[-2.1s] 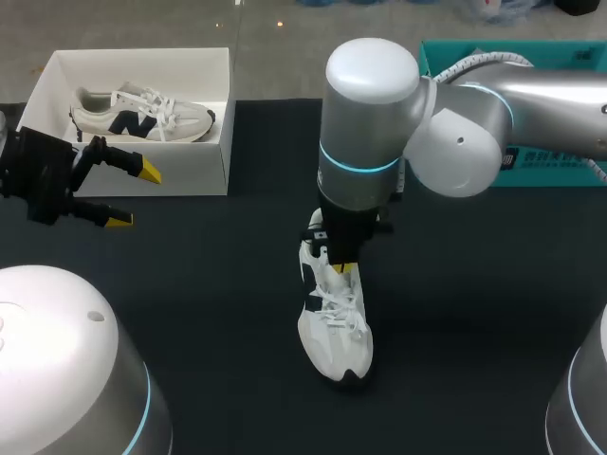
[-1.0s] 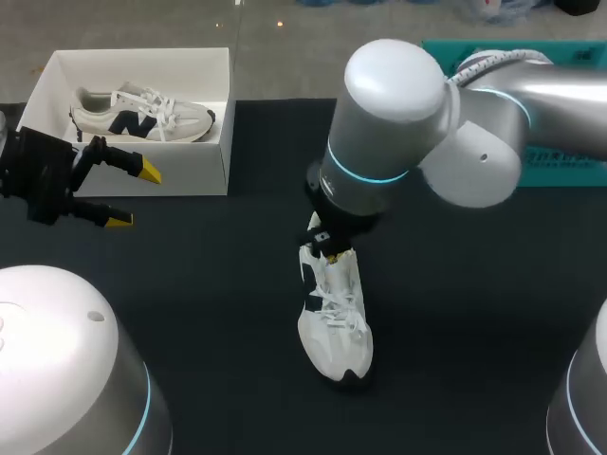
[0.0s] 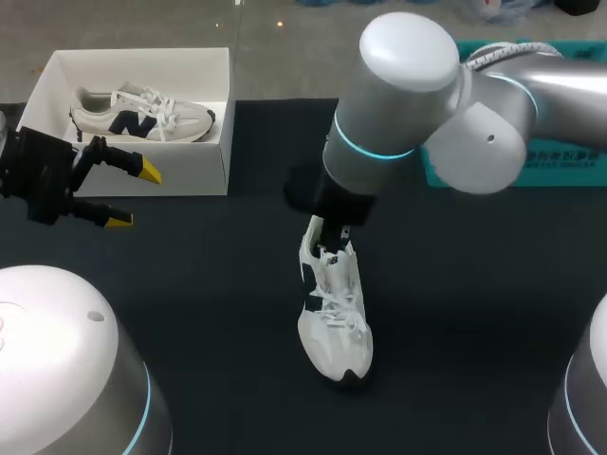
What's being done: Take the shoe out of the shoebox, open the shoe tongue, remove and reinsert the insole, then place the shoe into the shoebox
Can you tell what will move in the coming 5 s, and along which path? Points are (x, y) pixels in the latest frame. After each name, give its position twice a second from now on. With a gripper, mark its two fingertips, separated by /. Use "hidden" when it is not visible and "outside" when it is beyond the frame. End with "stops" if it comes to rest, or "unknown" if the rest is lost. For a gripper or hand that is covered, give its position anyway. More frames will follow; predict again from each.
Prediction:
white sneaker: (335, 301) (335, 301) (335, 301) (335, 301) (335, 301) (335, 301) (335, 304) (338, 284) (365, 228) (372, 188) (373, 184)
robot's right gripper: (325, 247)/(325, 247) (319, 260)/(318, 259) (319, 221)/(319, 221) (324, 219)/(323, 200) (324, 236)/(322, 197) (324, 245)/(324, 208) (325, 243)/(326, 222) (329, 223)/(330, 217) (360, 159)/(359, 153) (363, 118)/(363, 112) (364, 113)/(364, 107)

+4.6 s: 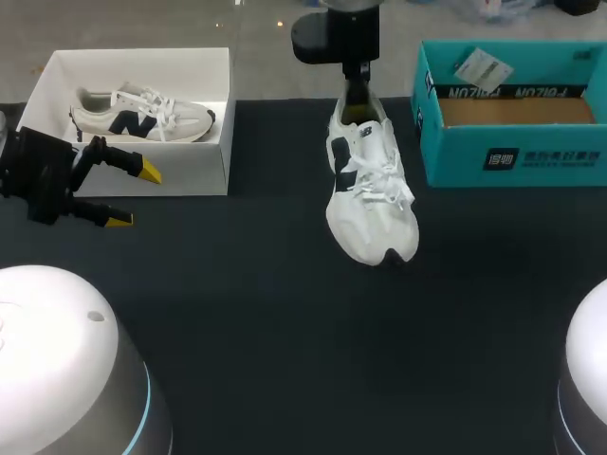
white sneaker: (370, 182) (374, 185) (377, 161) (445, 131) (518, 108) (541, 100) (548, 98) (584, 82) (591, 69) (564, 58) (549, 42)
robot's right gripper: (360, 112)/(360, 106) (364, 113)/(364, 107) (382, 94)/(384, 88) (445, 65)/(446, 59) (506, 45)/(505, 39) (526, 42)/(526, 37) (536, 41)/(536, 36) (594, 22)/(593, 17) outside outside outside

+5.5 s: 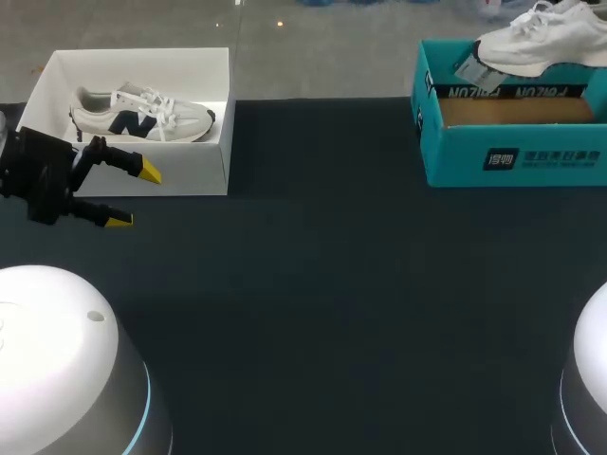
white sneaker: (560, 40) (558, 46) (555, 53) (553, 62) (546, 84) (540, 99) (538, 107) (535, 117) (533, 128) (530, 132) (531, 133)
robot's right gripper: outside outside outside outside outside outside outside outside (605, 135)/outside (598, 139)/(605, 139) (598, 147)/(604, 147)

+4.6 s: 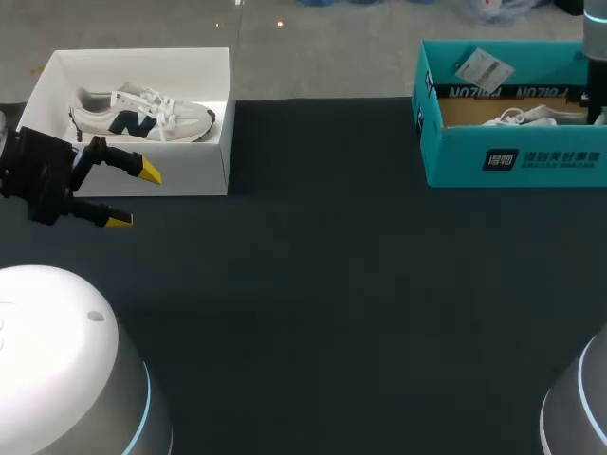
robot's left gripper: (158, 181)/(133, 218) (158, 181)/(133, 218) (158, 181)/(133, 218) (158, 181)/(133, 218) (158, 181)/(133, 218) (150, 172)/(120, 202) (91, 126)/(51, 140) (86, 87)/(44, 105) (67, 99)/(23, 112) (69, 97)/(25, 105) (69, 94)/(25, 100)
robot's right gripper: (598, 141)/(605, 141) (598, 148)/(604, 148) (591, 139)/outside (603, 107)/outside outside stops

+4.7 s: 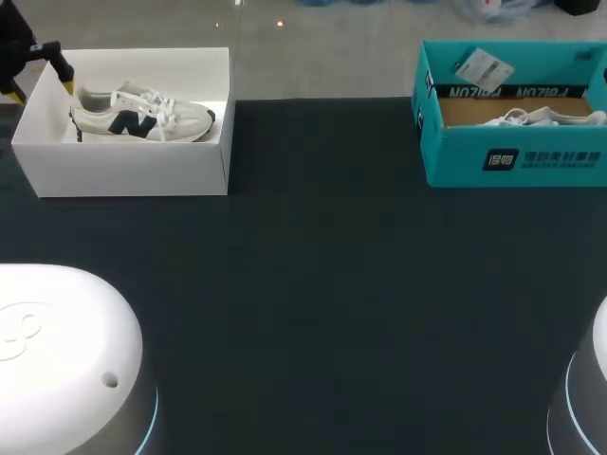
white sneaker: (141, 117) (141, 117) (141, 117) (141, 117) (141, 117) (141, 117) (139, 115) (133, 110) (123, 83) (120, 27) (114, 17)
robot's left gripper: (70, 93)/(27, 101) (66, 93)/(24, 97) (68, 84)/(26, 83) (68, 85)/(53, 85) (75, 91)/(59, 90) (84, 100)/(65, 98) (87, 111)/(68, 110) (80, 114)/(76, 113) (67, 84)/(62, 84) (55, 29)/(49, 28) outside

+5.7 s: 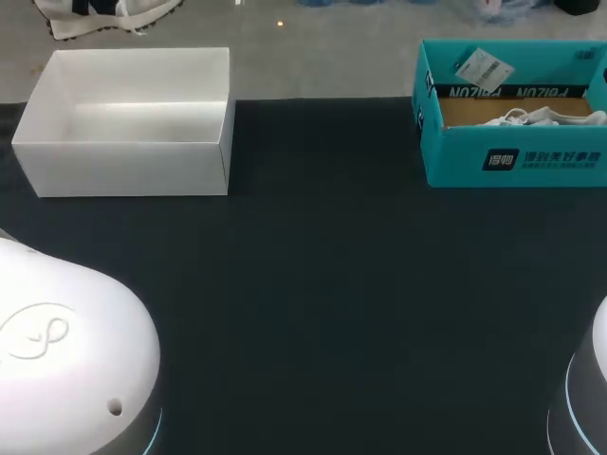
white sneaker: (107, 3) (146, 23) (185, 44) (202, 54) (217, 73) (263, 124) (307, 177) (333, 228) (349, 272) (356, 298) (357, 304)
robot's left gripper: outside (79, 8)/(72, 7) (106, 38)/(99, 37) (109, 44)/(102, 43) (134, 65)/(127, 64) (163, 104)/(156, 103) (206, 164)/(199, 163) (232, 214)/(226, 213) (250, 266)/(243, 265) (263, 292)/(257, 292) (265, 292)/(258, 292)

